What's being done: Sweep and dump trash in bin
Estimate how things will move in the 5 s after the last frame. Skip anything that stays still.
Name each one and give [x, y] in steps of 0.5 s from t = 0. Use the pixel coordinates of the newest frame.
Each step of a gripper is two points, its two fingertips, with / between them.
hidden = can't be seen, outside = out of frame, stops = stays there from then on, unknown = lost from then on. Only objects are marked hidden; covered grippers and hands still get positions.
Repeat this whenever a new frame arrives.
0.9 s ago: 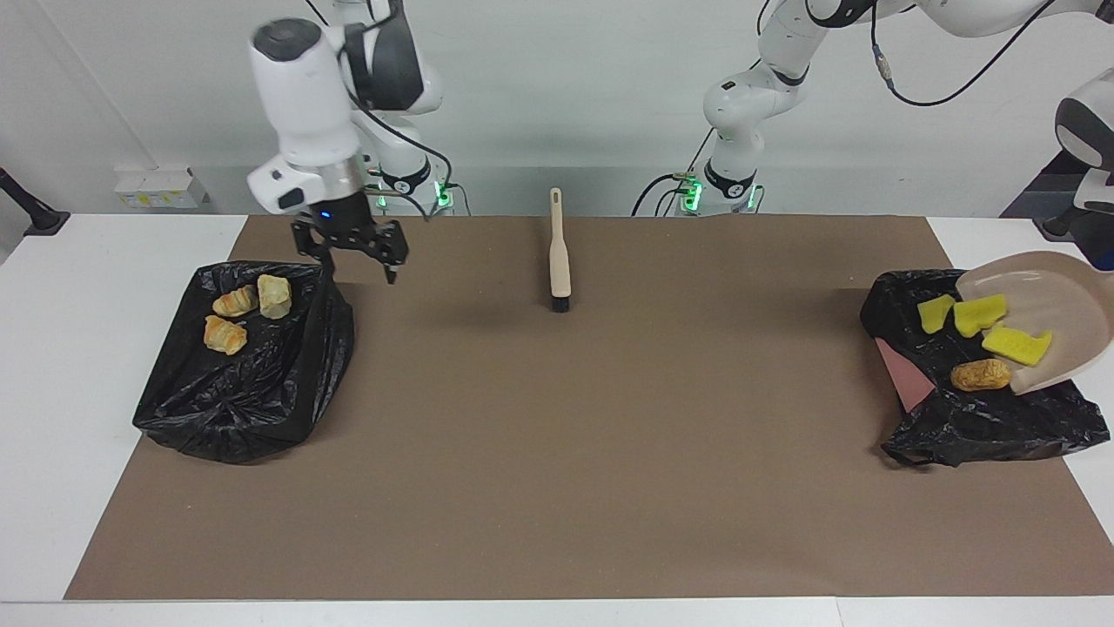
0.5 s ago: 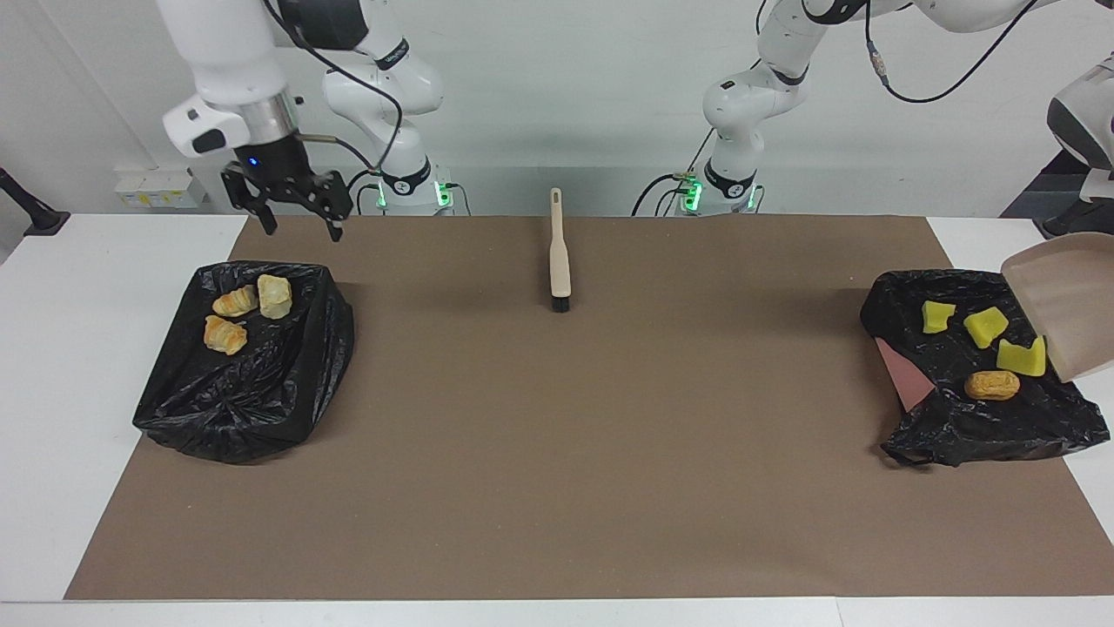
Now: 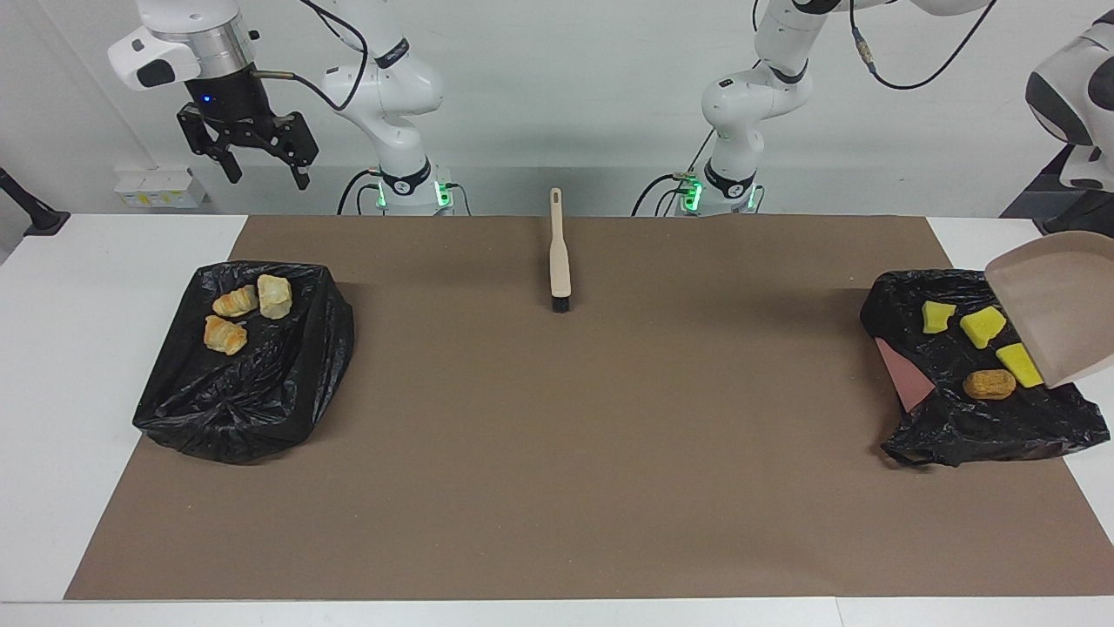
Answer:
beige dustpan: [1069, 305] [974, 321] [871, 347] [768, 352] [690, 369] [633, 409] [599, 434] stops
robot's left gripper: outside [1067, 243]/[1086, 256] [923, 259]/[944, 268] [775, 258]/[795, 262] [677, 277]/[696, 279] [618, 329]/[636, 330] [586, 358]/[605, 359] [583, 356]/[632, 357] [677, 349]/[729, 346] [771, 320]/[828, 324] [851, 291]/[908, 294]

